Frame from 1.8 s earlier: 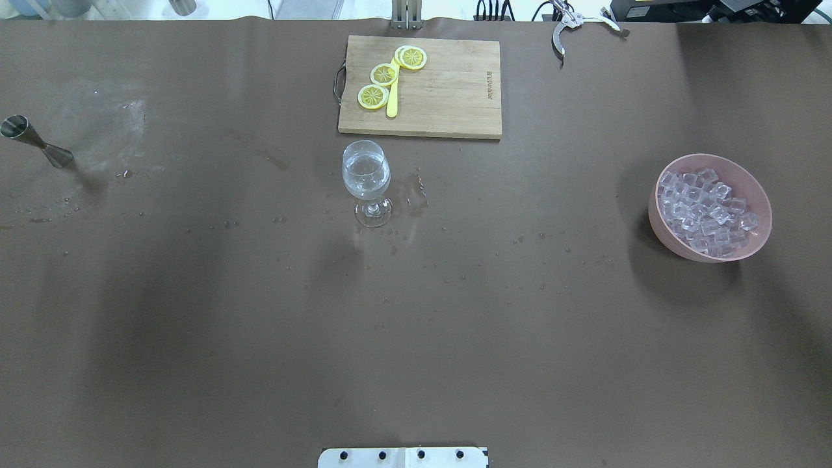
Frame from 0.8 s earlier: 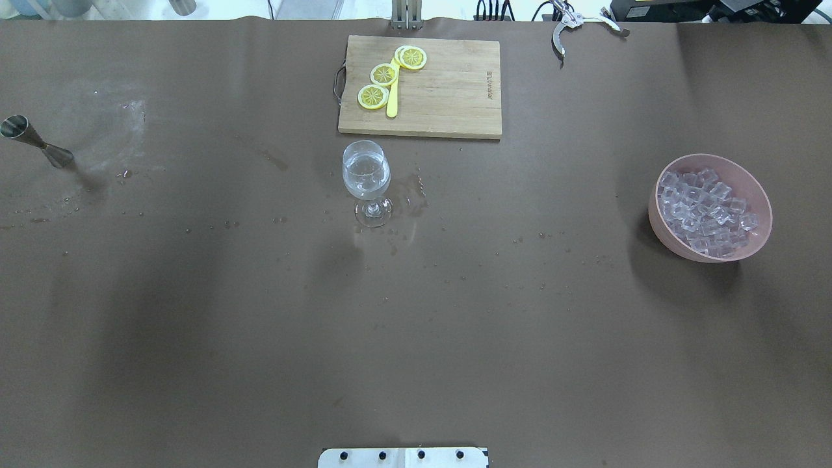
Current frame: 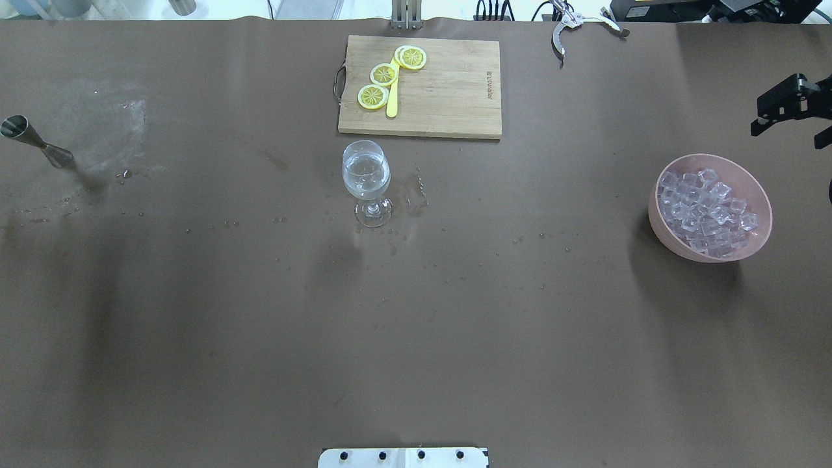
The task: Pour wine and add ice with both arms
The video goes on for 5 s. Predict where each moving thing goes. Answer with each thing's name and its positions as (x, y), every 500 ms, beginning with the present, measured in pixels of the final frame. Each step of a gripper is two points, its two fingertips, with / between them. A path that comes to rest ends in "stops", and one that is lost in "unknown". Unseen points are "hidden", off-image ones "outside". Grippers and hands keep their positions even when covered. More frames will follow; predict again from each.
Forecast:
robot's left gripper: outside outside outside/(19, 169) outside/(30, 171) outside/(39, 167) (11, 164)/(58, 165) (27, 161)/(72, 163) (27, 159)/(66, 161) (18, 151)/(52, 152) (22, 146)/(52, 146) (25, 142)/(55, 142)
robot's right gripper: (753, 133)/(813, 144) (738, 146)/(794, 157) (723, 157)/(777, 166) (693, 160)/(741, 171) (689, 166)/(737, 177) (701, 179)/(749, 191) (697, 188)/(743, 201) (695, 189)/(740, 207) (697, 192)/(738, 210) stops

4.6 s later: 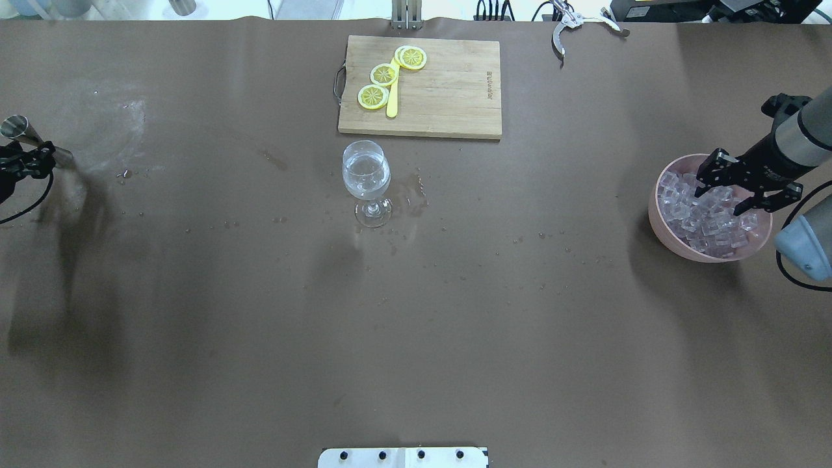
steel jigger: (38, 142) (38, 142) (38, 142) (36, 140) (35, 139) (34, 123) (29, 93) (44, 48) (67, 22) (187, 31) (275, 66)
robot's left gripper: (22, 145)/(52, 146) (26, 141)/(56, 141) (33, 138)/(58, 139) (38, 138)/(57, 138) (40, 137)/(53, 137) (43, 132)/(53, 132) (38, 93)/(49, 93) (55, 50)/(68, 52) (72, 22)/(88, 25) (177, 19)/(192, 24) (262, 69)/(275, 75)
robot's right gripper: (698, 195)/(735, 211) (695, 197)/(732, 214) (692, 202)/(727, 218) (698, 208)/(712, 215) (694, 208)/(702, 211) (666, 199)/(697, 212) (661, 197)/(701, 213) (661, 204)/(701, 216) (671, 215)/(712, 221) (670, 219)/(712, 224) (672, 221)/(706, 225)

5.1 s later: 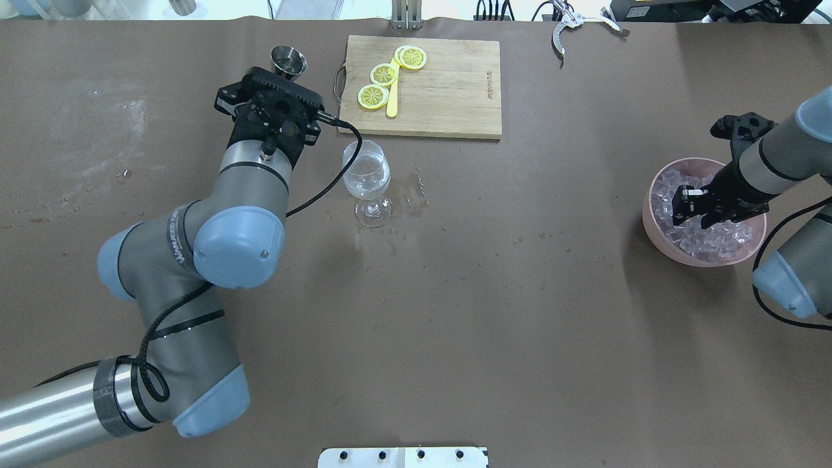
steel jigger: (291, 79) (305, 111) (311, 127) (317, 142) (318, 154) (313, 160) (313, 160) (312, 158) (316, 150) (324, 140) (309, 123)
robot's left gripper: (273, 82)/(287, 88) (289, 110)/(301, 116) (301, 114)/(313, 121) (312, 133)/(322, 140) (308, 144)/(317, 152) (303, 150)/(311, 157) (304, 147)/(311, 155) (300, 145)/(307, 153) (302, 139)/(308, 148) (313, 127)/(321, 136) (300, 118)/(311, 127)
robot's right gripper: (675, 221)/(703, 225) (692, 221)/(696, 221) (686, 221)/(707, 224) (681, 224)/(722, 229) (681, 229)/(721, 234) (679, 230)/(716, 234) (686, 232)/(705, 234) (688, 232)/(702, 234) (678, 231)/(712, 236) (676, 235)/(709, 239) (680, 234)/(693, 236)

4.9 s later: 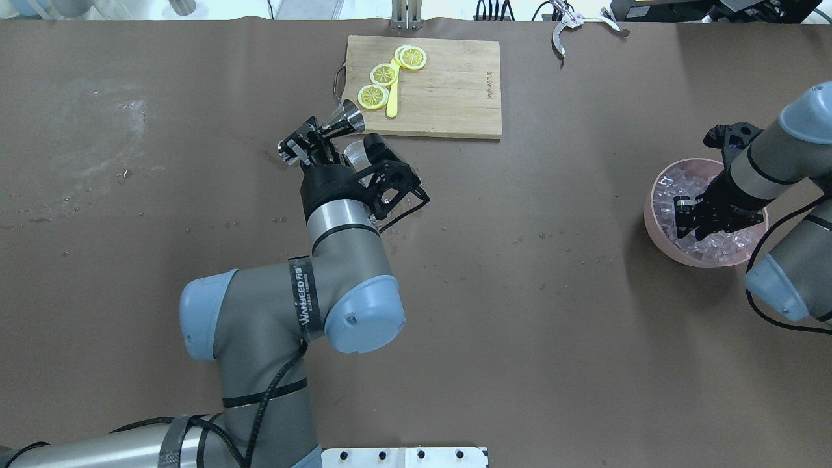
steel jigger: (322, 134) (277, 96) (196, 63) (111, 30) (72, 54) (40, 85) (19, 107) (11, 121) (15, 133) (22, 145) (24, 150)
clear ice cube: (686, 211) (686, 211) (686, 211) (686, 211) (686, 211) (686, 211) (686, 210) (686, 209) (691, 204) (696, 197) (664, 168)
robot's left gripper: (310, 122)/(320, 131) (267, 98)/(279, 106) (186, 40)/(200, 47) (111, 24)/(125, 30) (75, 57)/(88, 61) (44, 92)/(56, 95) (23, 110)/(34, 114) (17, 120)/(28, 122) (21, 129)/(31, 132) (32, 146)/(42, 148) (32, 151)/(42, 153)
robot's right gripper: (677, 234)/(699, 237) (681, 234)/(686, 235) (689, 221)/(691, 222) (672, 205)/(708, 211) (667, 200)/(702, 205) (668, 201)/(702, 206) (669, 201)/(699, 205) (673, 202)/(696, 205) (675, 201)/(692, 204) (683, 192)/(701, 195) (669, 170)/(689, 173)

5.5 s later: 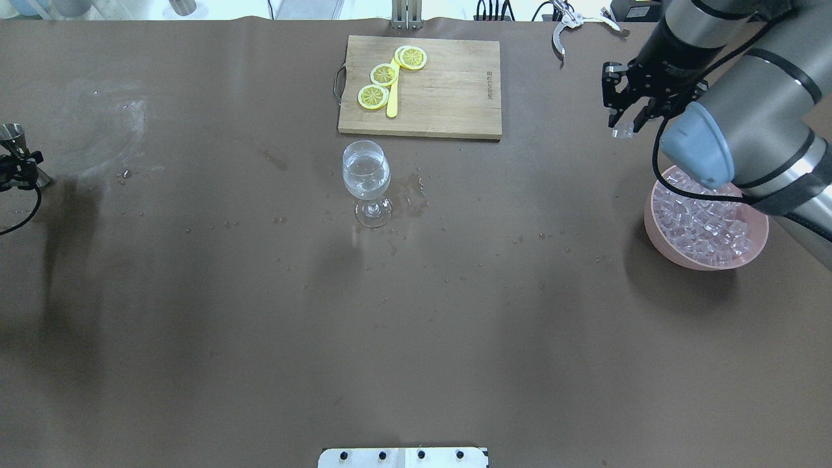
steel jigger: (25, 153) (24, 155) (25, 155) (52, 145) stops
clear ice cube: (623, 131) (539, 93) (459, 79) hidden hidden hidden hidden (360, 154) (367, 168) stops
robot's left gripper: (31, 154)/(41, 156) (30, 155)/(40, 157) (28, 155)/(40, 158) (20, 158)/(40, 162) (21, 159)/(41, 164) (8, 165)/(30, 171) outside outside outside outside outside
robot's right gripper: (610, 124)/(630, 128) (531, 89)/(551, 94) (446, 74)/(465, 80) (381, 80)/(400, 87) (355, 118)/(374, 125) (348, 133)/(367, 139) (354, 140)/(373, 146) (351, 141)/(379, 151) (343, 130)/(395, 147) (443, 81)/(497, 90) (604, 46)/(661, 50)

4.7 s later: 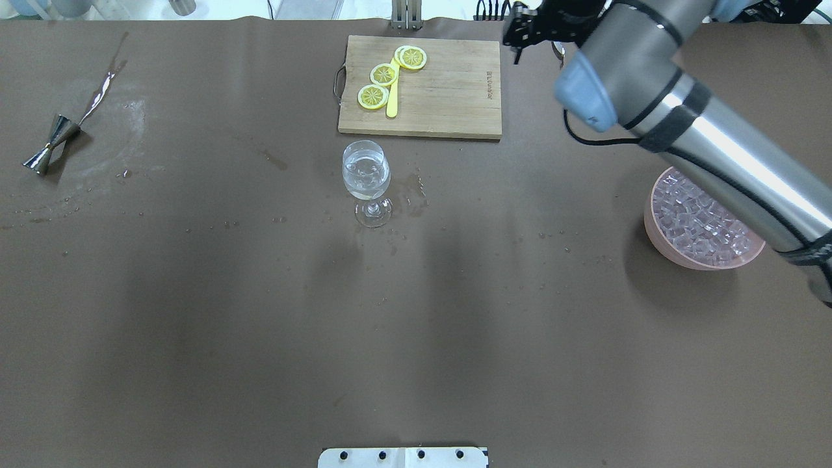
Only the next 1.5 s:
robot's right gripper: (515, 63)/(570, 69) (661, 43)/(719, 46) (745, 80)/(805, 83) (826, 119)/outside

